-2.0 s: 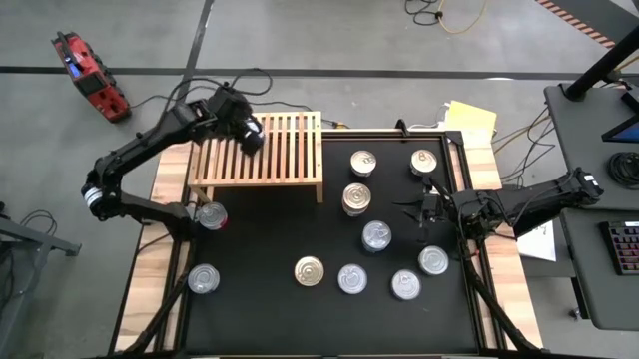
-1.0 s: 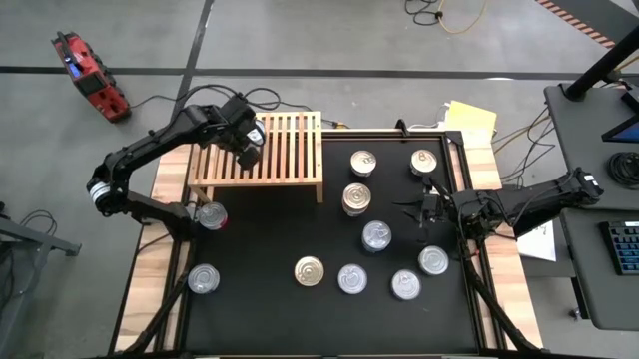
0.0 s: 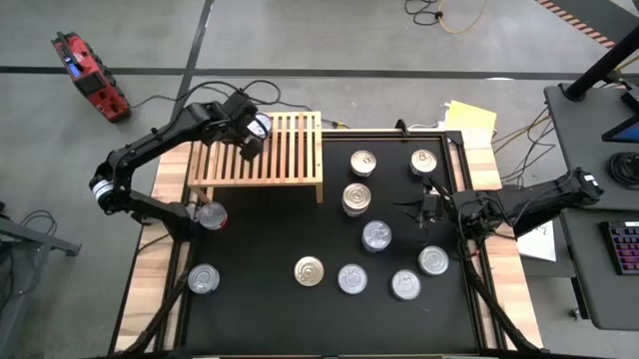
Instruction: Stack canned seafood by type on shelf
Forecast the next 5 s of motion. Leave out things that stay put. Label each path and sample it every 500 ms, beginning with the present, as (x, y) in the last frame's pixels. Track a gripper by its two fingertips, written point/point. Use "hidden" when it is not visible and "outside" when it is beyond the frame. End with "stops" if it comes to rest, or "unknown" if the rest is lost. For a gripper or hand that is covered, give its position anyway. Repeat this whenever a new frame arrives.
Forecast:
left gripper: (243, 119)/(265, 143) (258, 153)/(271, 168) (273, 188)/(277, 193) (278, 202)/(280, 205) (280, 209)/(281, 212) (281, 208)/(282, 211) (281, 207)/(282, 210) (285, 210)/(285, 213) (294, 217)/(295, 220) (302, 215)/(303, 218) (303, 211)/(304, 214)
right gripper: (392, 202)/(401, 210) (391, 203)/(397, 210) (389, 203)/(392, 209) (374, 212)/(377, 218) (360, 221)/(363, 230) (363, 220)/(367, 237) (367, 220)/(371, 245) (368, 220)/(372, 248) (370, 221)/(375, 248) (374, 222)/(379, 248) (378, 222)/(383, 248)

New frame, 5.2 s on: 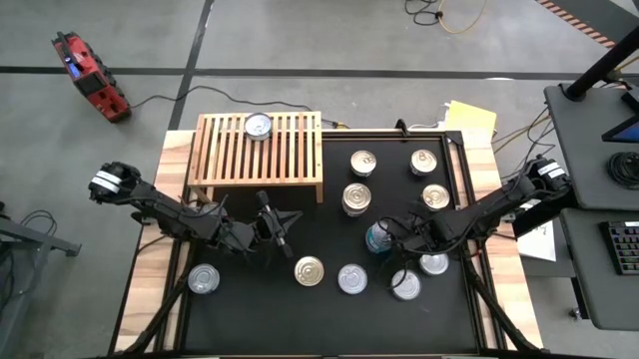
left gripper: (303, 210)/(304, 213) (303, 210)/(304, 213) (303, 210)/(304, 213) (303, 213)/(304, 216) (305, 216)/(306, 219) (311, 220)/(312, 223) (325, 223)/(326, 226) (338, 222)/(339, 225) (349, 222)/(350, 228) (359, 225)/(362, 239) (366, 227)/(370, 248)
right gripper: (378, 222)/(383, 248) (378, 222)/(383, 248) (378, 222)/(383, 248) (379, 222)/(384, 249) (379, 222)/(384, 249) (382, 224)/(386, 247) (387, 227)/(391, 242) (391, 230)/(394, 237) stops

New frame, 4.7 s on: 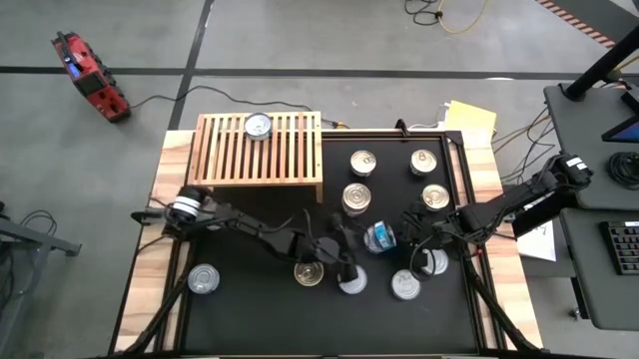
blue-label silver can: (381, 235) (381, 234) (381, 234) (365, 232) (349, 229) stops
left gripper: (361, 225)/(365, 245) (369, 228)/(372, 250) (375, 222)/(378, 246) (369, 222)/(370, 243) (357, 219)/(358, 243) (349, 216)/(349, 243) (345, 215)/(345, 245) (345, 215)/(345, 245) (337, 216)/(336, 243) stops
right gripper: (390, 232)/(392, 237) (390, 232)/(392, 237) (390, 232)/(392, 237) (391, 232)/(393, 237) (392, 231)/(394, 236) (384, 228)/(386, 232) (366, 229)/(368, 234) (359, 228)/(361, 233) stops

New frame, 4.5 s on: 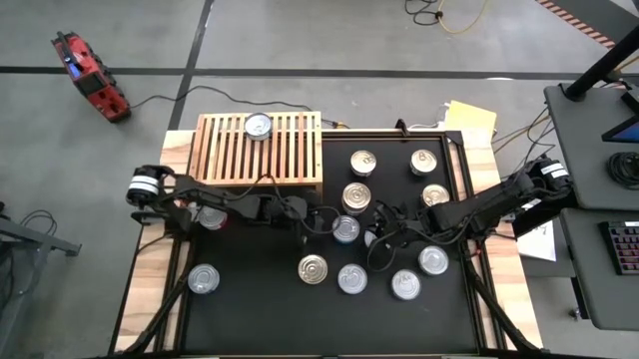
right gripper: (360, 228)/(362, 233) (360, 228)/(362, 233) (360, 228)/(362, 233) (360, 228)/(362, 233) (360, 228)/(362, 233) (360, 225)/(364, 238) (357, 221)/(361, 242) (350, 217)/(353, 242) (345, 215)/(349, 241) stops

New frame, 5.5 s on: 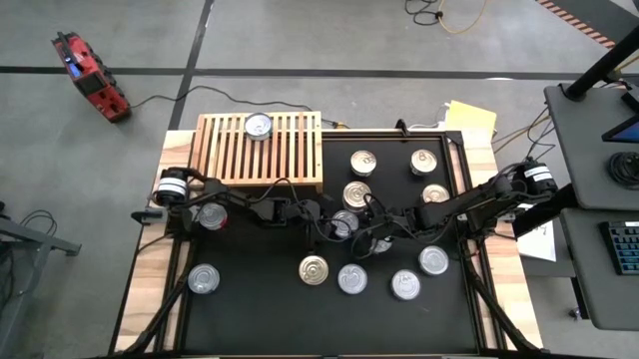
left gripper: (343, 215)/(339, 240) (344, 215)/(341, 240) (344, 216)/(341, 240) (343, 216)/(340, 239) (343, 216)/(340, 239) (343, 216)/(340, 239) (343, 216)/(340, 240) (341, 215)/(338, 240) (336, 214)/(333, 239) (327, 211)/(325, 236) (303, 204)/(303, 226)
right gripper: (344, 213)/(348, 240) (344, 213)/(348, 240) (338, 212)/(344, 239) (333, 211)/(339, 238) (330, 210)/(338, 236) (329, 209)/(337, 235) (331, 209)/(338, 234) (334, 210)/(340, 234) (339, 211)/(345, 235) (344, 212)/(350, 236) (345, 208)/(347, 230)

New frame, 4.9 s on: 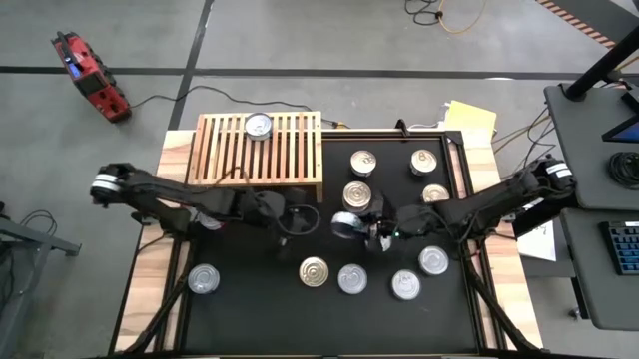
blue-label silver can: (347, 225) (329, 195) (308, 173) (303, 159) (303, 158) (304, 158) (304, 158) (305, 160) (306, 162) stops
left gripper: (308, 207)/(307, 229) (284, 191)/(288, 212) (262, 176)/(273, 194) (251, 153)/(264, 176) (245, 146)/(261, 170) (246, 147)/(262, 170) (249, 148)/(263, 172) stops
right gripper: (348, 213)/(350, 237) (330, 187)/(333, 201) (309, 167)/(312, 175) (304, 153)/(307, 162) (304, 152)/(307, 161) (304, 155)/(310, 157) (304, 160)/(313, 152) (305, 167)/(317, 148) (309, 171)/(320, 144) (313, 174)/(323, 142) (316, 176)/(325, 140)

